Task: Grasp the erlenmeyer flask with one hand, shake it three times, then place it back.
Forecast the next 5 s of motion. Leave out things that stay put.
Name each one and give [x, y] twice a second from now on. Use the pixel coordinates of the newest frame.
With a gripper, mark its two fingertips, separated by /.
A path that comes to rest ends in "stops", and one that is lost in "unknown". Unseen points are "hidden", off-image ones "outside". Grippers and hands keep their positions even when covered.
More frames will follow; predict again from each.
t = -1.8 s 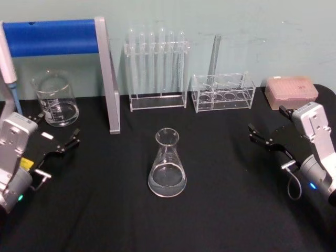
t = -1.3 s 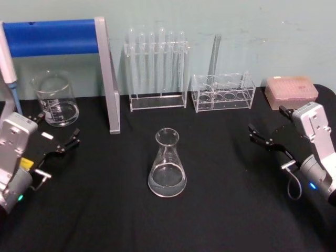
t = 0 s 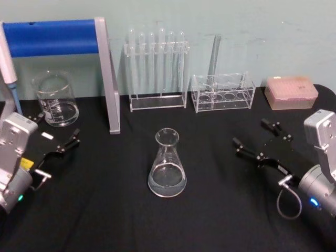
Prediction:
glass erlenmeyer flask: [167, 166] [167, 166] [167, 166] [167, 166] [167, 166] [167, 166] [168, 165] [174, 149] [181, 129] [172, 133] [163, 137]
robot's right gripper: [238, 139]/[265, 121] [206, 159]/[230, 138] [177, 172]/[197, 146] [161, 163]/[182, 138] [152, 152]/[173, 129] [152, 150]/[172, 128] [156, 145]/[168, 132] [159, 139]/[169, 128] [172, 103]/[184, 94] [178, 93]/[190, 84] [172, 98]/[185, 89]

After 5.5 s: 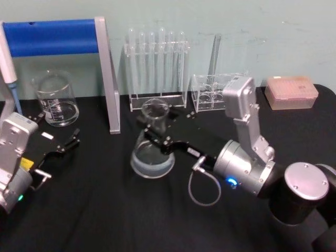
glass erlenmeyer flask: [153, 142] [123, 172] [150, 148] [176, 124] [203, 108] [229, 94] [191, 111] [149, 140] [147, 143] [154, 140] [204, 110]
robot's right gripper: [142, 118]/[154, 106] [108, 149]/[119, 134] [108, 148]/[119, 133] [160, 98]/[172, 88] [209, 73]/[223, 66] [225, 69]/[239, 63] [188, 82]/[202, 75] [133, 117]/[145, 105] [113, 138]/[124, 125] [145, 114]/[157, 103] [199, 84]/[212, 76]

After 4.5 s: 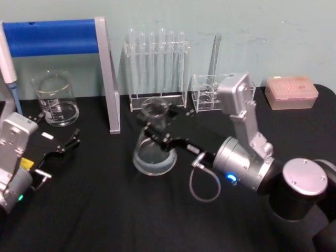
glass erlenmeyer flask: [154, 140] [204, 110] [228, 102] [207, 113] [161, 139] [137, 158] [150, 151] [180, 130] [210, 109] [201, 113] [181, 124]
robot's right gripper: [145, 114]/[157, 103] [199, 84]/[212, 76] [228, 75]/[242, 69] [199, 87]/[212, 80] [143, 117]/[156, 106] [118, 138]/[130, 125] [130, 126]/[141, 114] [175, 95]/[187, 86] [207, 80]/[220, 73] [205, 81]/[219, 74] [166, 102]/[179, 93]

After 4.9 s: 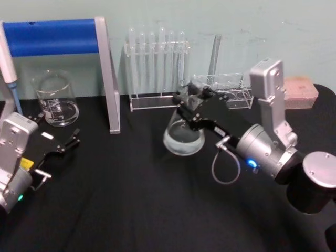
glass erlenmeyer flask: [185, 121] [162, 138] [159, 141] [162, 143] [164, 153] [165, 162] [165, 165] [165, 168] stops
robot's right gripper: [176, 96]/[189, 87] [146, 116]/[158, 106] [146, 115]/[158, 105] [150, 117]/[162, 107] [152, 131]/[164, 121] [154, 140]/[165, 130] [154, 142]/[165, 133] [152, 146]/[163, 136] [152, 146]/[163, 137] [149, 149]/[166, 135] [146, 153]/[170, 132]

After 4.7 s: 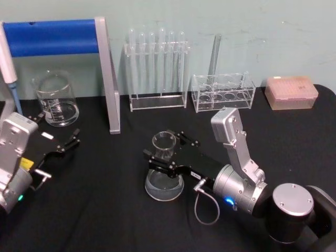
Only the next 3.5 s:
robot's right gripper: [147, 151]/[168, 133] [147, 153]/[171, 132] [170, 170]/[192, 146] [207, 155]/[232, 133] [234, 121]/[265, 106] [237, 123]/[268, 106] stops

